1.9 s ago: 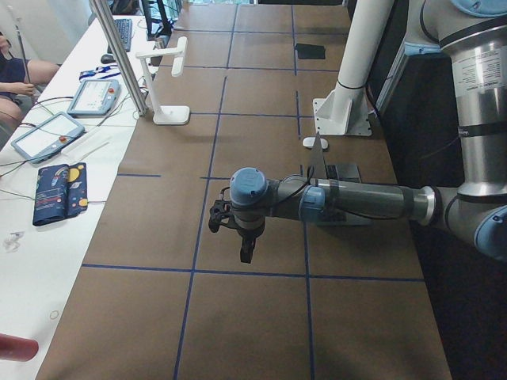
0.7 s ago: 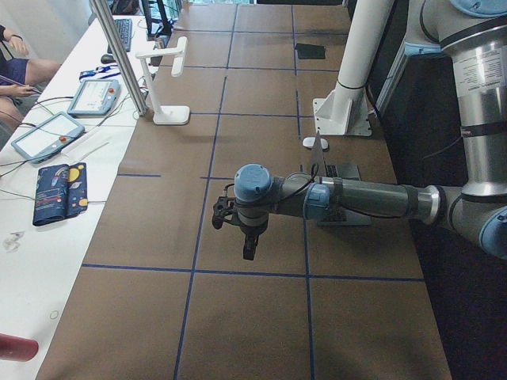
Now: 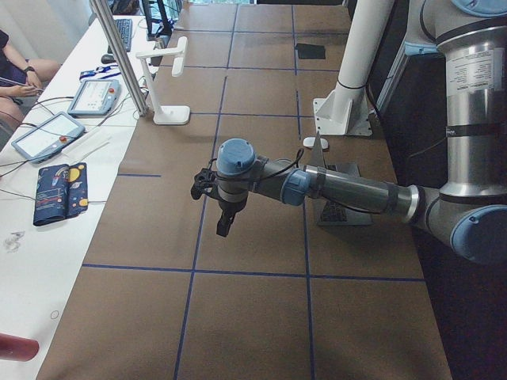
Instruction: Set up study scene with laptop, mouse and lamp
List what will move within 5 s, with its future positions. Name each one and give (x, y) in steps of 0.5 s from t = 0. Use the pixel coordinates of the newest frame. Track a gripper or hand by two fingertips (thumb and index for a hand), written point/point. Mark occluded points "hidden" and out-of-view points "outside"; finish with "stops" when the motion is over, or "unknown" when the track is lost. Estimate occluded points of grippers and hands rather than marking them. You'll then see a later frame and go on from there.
open grey laptop: (337, 189) (337, 189) (337, 189) (337, 189) (337, 189) (337, 189) (337, 189) (336, 189) (334, 187) (315, 182) (284, 174)
hand on the left: (35, 88)/(40, 92) (34, 89)/(38, 93) (32, 90)/(36, 94) (32, 92)/(35, 96) (33, 95)/(36, 100) stops
hand on the right: (36, 86)/(41, 88) (35, 87)/(41, 89) (34, 88)/(40, 90) (34, 88)/(40, 91) (34, 89)/(40, 93) (37, 84)/(43, 88) (40, 79)/(47, 82) (42, 77)/(48, 80) (37, 84)/(42, 88) (35, 88)/(40, 92) (35, 88)/(41, 92)
robot's left gripper: (223, 231)/(235, 206) (218, 195)/(237, 178) (239, 170)/(260, 159) (278, 147)/(302, 139) (302, 153)/(326, 146) (308, 161)/(331, 155) (309, 169)/(332, 162) (309, 172)/(331, 166) (311, 165)/(315, 164) (283, 162)/(284, 162) (261, 151)/(262, 151)

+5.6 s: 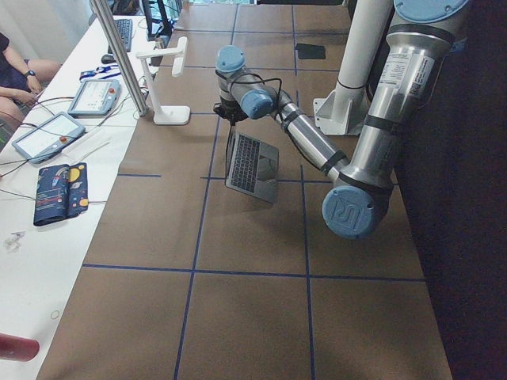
open grey laptop: (250, 165) (240, 154) (229, 144) (218, 133) stops
robot's left gripper: (234, 126)/(235, 126) (208, 112)/(210, 112) (195, 107)/(196, 108) (197, 106)/(198, 106) (196, 105)/(199, 106) (183, 101)/(200, 102) (177, 112)/(199, 109) (191, 137)/(211, 126) (206, 176)/(219, 157) (219, 190)/(229, 170) (219, 189)/(229, 168)
robot's right gripper: (258, 4)/outside (258, 4)/outside (258, 4)/outside (258, 4)/outside (258, 4)/outside (258, 4)/outside (258, 4)/outside (258, 4)/outside (256, 4)/outside (265, 13)/(266, 7) (282, 22)/(283, 17)

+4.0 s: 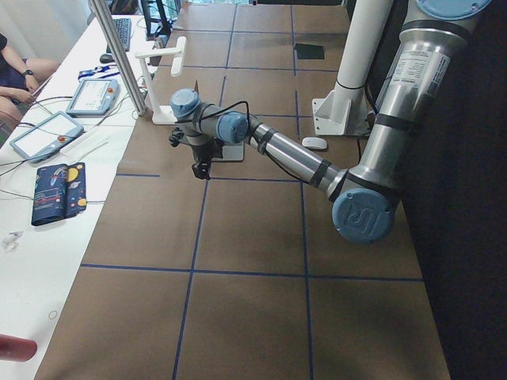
black mouse pad: (310, 51) (310, 51) (310, 51) (310, 51) (310, 51) (310, 51) (310, 51) (310, 51) (310, 51) (300, 56) (284, 63)
robot's left gripper: (208, 178)/(220, 158) (219, 191)/(229, 170) (219, 189)/(229, 168) (220, 186)/(231, 166) stops
robot's right gripper: (256, 5)/outside (266, 14)/(268, 8) (283, 22)/(285, 18) (294, 34)/(295, 29) (301, 38)/(301, 33) (303, 42)/(303, 37) (306, 46)/(305, 41) (306, 48)/(306, 45) (305, 47)/(305, 47) (301, 48)/(301, 48) (289, 53)/(289, 53)

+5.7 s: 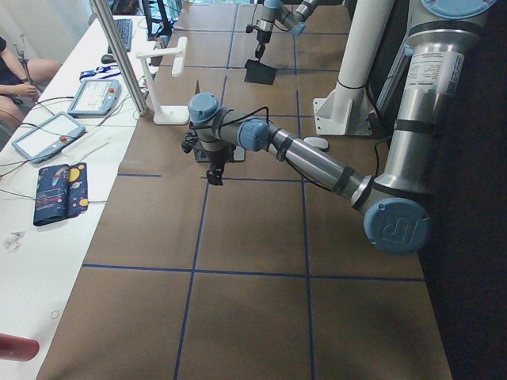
black mouse pad: (260, 73) (248, 80) (236, 88) (225, 96) stops
robot's left gripper: (220, 184)/(231, 164) (220, 184)/(231, 163) (220, 184)/(231, 163) (220, 183)/(231, 162) (219, 176)/(231, 155) (234, 162)/(243, 143) (257, 148)/(263, 131) (287, 140)/(291, 125) (311, 142)/(313, 128) (319, 148)/(321, 135) (321, 147)/(322, 133)
robot's right gripper: (258, 65)/(258, 65) (234, 79)/(234, 79) (221, 88)/(221, 88) (221, 89)/(221, 89) (219, 78)/(223, 71) (224, 50)/(223, 41) (241, 19)/(237, 11) (258, 2)/outside stops

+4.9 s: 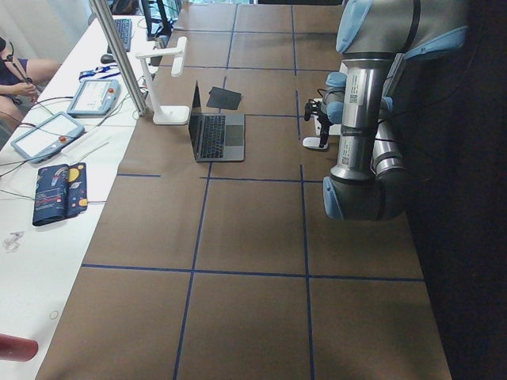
white computer mouse: (315, 143) (315, 143) (315, 143) (315, 143) (313, 140) (304, 128) (295, 116) (279, 98) (260, 85) (241, 79) (228, 85)
robot's left gripper: (321, 147)/(322, 134) (320, 147)/(321, 133) (319, 149)/(320, 136) (319, 151)/(319, 138) (316, 150)/(317, 141) (311, 142)/(311, 132) (298, 127)/(299, 117) (283, 107)/(284, 98) (263, 92)/(265, 83) (242, 86)/(244, 77) (228, 90)/(229, 83)

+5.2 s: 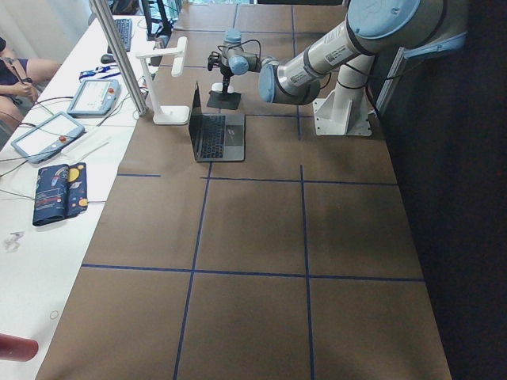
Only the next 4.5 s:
robot's left gripper: (225, 94)/(226, 87) (223, 97)/(224, 89) (224, 96)/(225, 84) (222, 91)/(224, 78) (222, 96)/(224, 83) (228, 110)/(233, 96) (230, 130)/(238, 117) (215, 162)/(229, 147) (190, 214)/(208, 195) (208, 262)/(219, 236)

